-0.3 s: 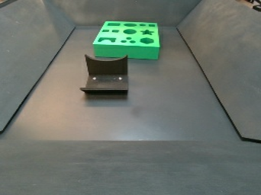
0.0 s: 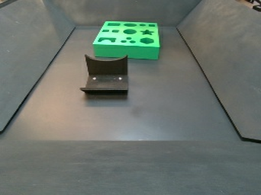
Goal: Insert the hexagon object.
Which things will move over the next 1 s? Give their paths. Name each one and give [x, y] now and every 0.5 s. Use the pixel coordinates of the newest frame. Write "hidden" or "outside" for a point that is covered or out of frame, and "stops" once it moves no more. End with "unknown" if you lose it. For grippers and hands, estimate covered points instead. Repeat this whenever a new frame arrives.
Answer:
red hexagonal peg: hidden [148, 1] [148, 15]

